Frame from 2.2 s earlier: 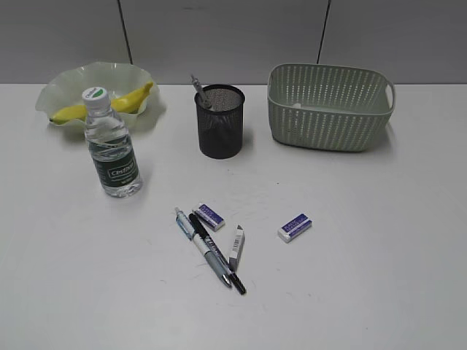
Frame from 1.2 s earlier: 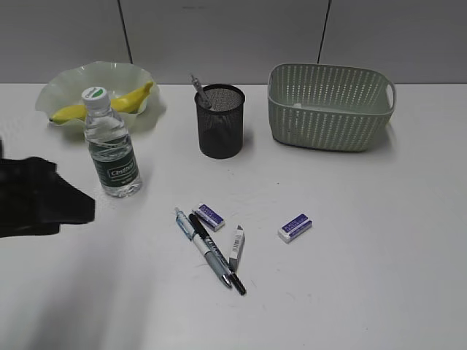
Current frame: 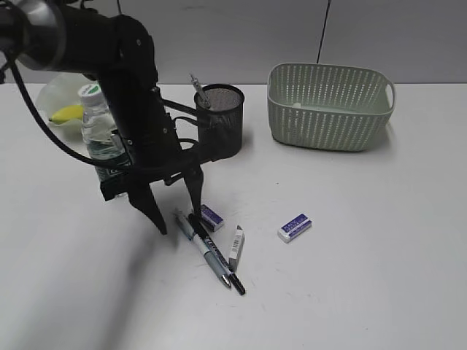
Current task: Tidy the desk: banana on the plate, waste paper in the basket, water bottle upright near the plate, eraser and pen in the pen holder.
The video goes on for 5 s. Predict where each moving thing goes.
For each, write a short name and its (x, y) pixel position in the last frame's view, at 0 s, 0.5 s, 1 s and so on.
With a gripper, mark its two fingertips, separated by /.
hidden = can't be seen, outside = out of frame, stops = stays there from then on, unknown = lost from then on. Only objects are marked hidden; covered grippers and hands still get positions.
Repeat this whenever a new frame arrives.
grey and white pen: (203, 246) (203, 246) (203, 247) (203, 248) (201, 248) (199, 247) (196, 246) (188, 237) (179, 227) (172, 212) (200, 92)
black marker pen: (217, 254) (217, 254) (217, 254) (216, 253) (220, 249) (225, 246) (229, 243) stops
grey eraser with barcode sleeve: (236, 247) (236, 247) (236, 247) (236, 247) (238, 244) (241, 241) stops
water bottle with green label: (108, 143) (108, 143) (108, 143) (108, 143) (106, 142) (103, 140) (101, 138) stops
robot's left gripper: (166, 229)/(195, 217) (165, 246)/(192, 235) (170, 251)/(196, 239) (173, 250)/(200, 239) (158, 250)/(184, 241) (176, 247)/(200, 236) (151, 245)/(176, 235) (160, 243)/(182, 233) (171, 241)/(177, 238) (162, 199)/(168, 197) (183, 72)/(188, 68)

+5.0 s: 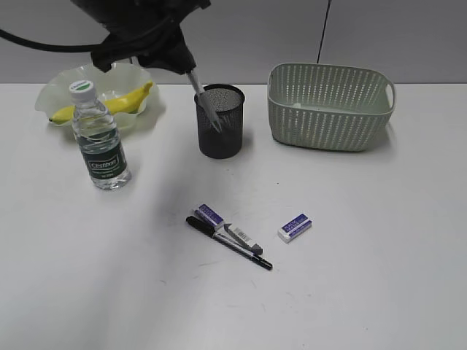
grey and white pen: (200, 92) (207, 41) (215, 76) (214, 107) stops
robot's left gripper: (183, 72)/(188, 68) (196, 20)/(201, 18) (210, 61)/(215, 60) (215, 60)/(241, 61) outside outside/(0, 12) outside stops
robot's right gripper: outside outside outside outside outside outside outside outside (321, 141)/(345, 118) (225, 222)/(242, 198) (192, 241)/(211, 221)

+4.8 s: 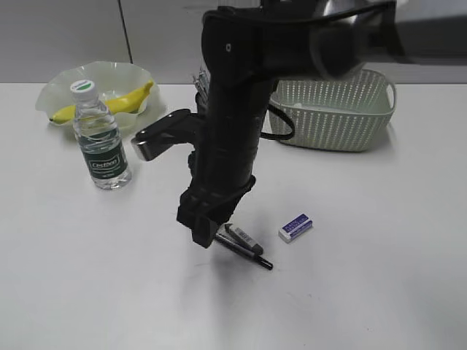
black marker pen: (229, 243) (229, 243) (226, 249) (224, 253) (215, 239) (197, 198) (178, 157) (210, 87) (213, 52) (214, 82) (221, 110)
robot's right gripper: (203, 241)/(221, 220) (195, 247)/(214, 227) (209, 253)/(225, 233) (200, 252)/(218, 232) (203, 258)/(218, 238) (200, 249)/(204, 244) (163, 153)/(168, 149) (205, 40)/(211, 38) (211, 44)/(216, 43) (211, 76)/(216, 75) (204, 62)/(224, 55)

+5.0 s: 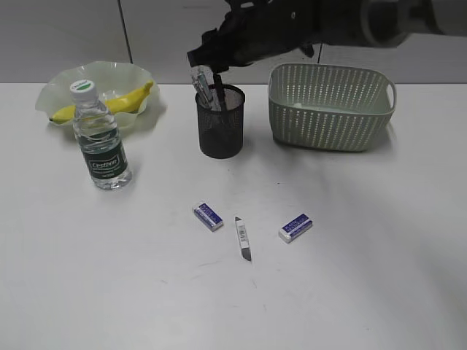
purple and white eraser: (208, 217) (208, 217) (208, 217) (208, 217) (208, 217) (208, 217) (208, 217) (208, 217) (208, 217) (208, 217) (214, 192)
robot's left gripper: outside outside outside outside outside outside (155, 178)/(174, 172) (197, 195)/(215, 188) (193, 213)/(214, 202) (201, 228)/(221, 217) (206, 223)/(216, 217)
robot's right gripper: (204, 59)/(225, 52) (248, 58)/(273, 50) (367, 68)/(398, 55) outside outside stops

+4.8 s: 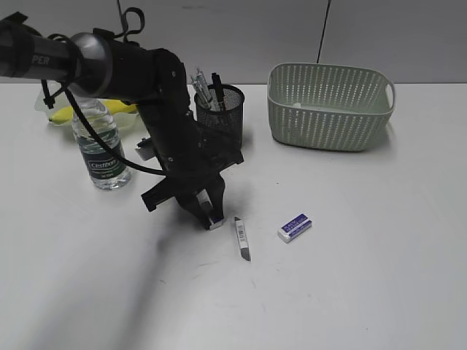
purple and white eraser: (210, 216) (219, 156) hidden hidden hidden hidden hidden (217, 145) stops
robot's left gripper: (207, 222)/(217, 216) (211, 195)/(221, 189) (223, 77)/(232, 70) (213, 79)/(223, 76) (213, 86)/(222, 84) (210, 81)/(229, 77) (163, 5)/outside (33, 17)/(66, 22) outside outside outside
robot's right gripper: outside outside outside outside outside outside outside outside outside outside (418, 148)/(449, 135)

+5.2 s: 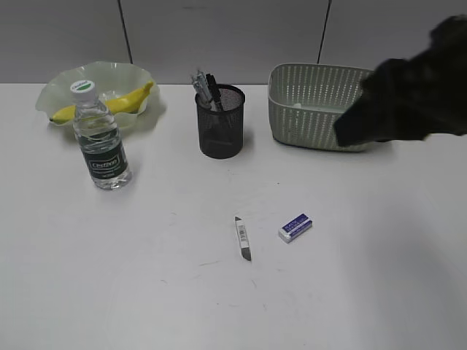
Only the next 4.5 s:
purple and white eraser: (295, 227) (295, 227) (295, 227) (295, 227) (291, 208) (282, 169) (264, 124) (237, 73) hidden hidden
robot's right gripper: (348, 131)/(381, 129) (281, 204)/(315, 216) (282, 196)/(307, 212) (281, 218)/(304, 233) (291, 223)/(308, 234) (291, 220)/(303, 226) (243, 73)/(255, 78) (226, 54)/(238, 56) (213, 77)/(224, 79) (210, 76)/(231, 79)

